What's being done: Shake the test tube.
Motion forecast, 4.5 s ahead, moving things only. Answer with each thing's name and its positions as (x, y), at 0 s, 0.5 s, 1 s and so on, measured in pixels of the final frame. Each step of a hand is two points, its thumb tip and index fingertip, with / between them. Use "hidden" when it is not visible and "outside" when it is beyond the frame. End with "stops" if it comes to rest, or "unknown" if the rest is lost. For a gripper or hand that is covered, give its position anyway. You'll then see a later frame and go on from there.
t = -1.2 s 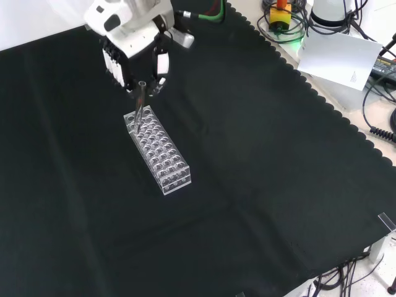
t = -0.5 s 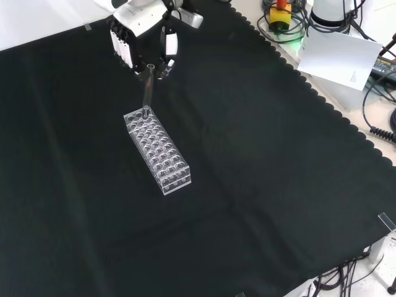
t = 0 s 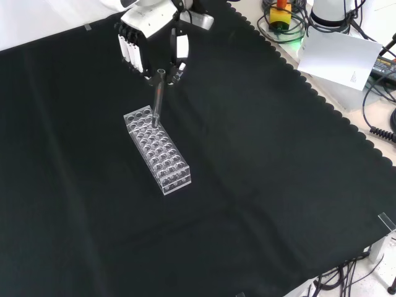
clear glass test tube: (158, 99) (150, 90) (137, 70) (127, 54) (133, 66) (137, 77) (141, 88) (138, 81) (133, 71) (129, 65)
white and black robot hand: (168, 80)/(154, 81) (159, 73)/(146, 74) (146, 57)/(133, 56) (136, 42)/(122, 41) (142, 53)/(128, 52) (146, 63)/(133, 63) (151, 73)/(137, 73) (147, 68)/(133, 68) (141, 59)/(127, 58) (137, 53)/(124, 52)

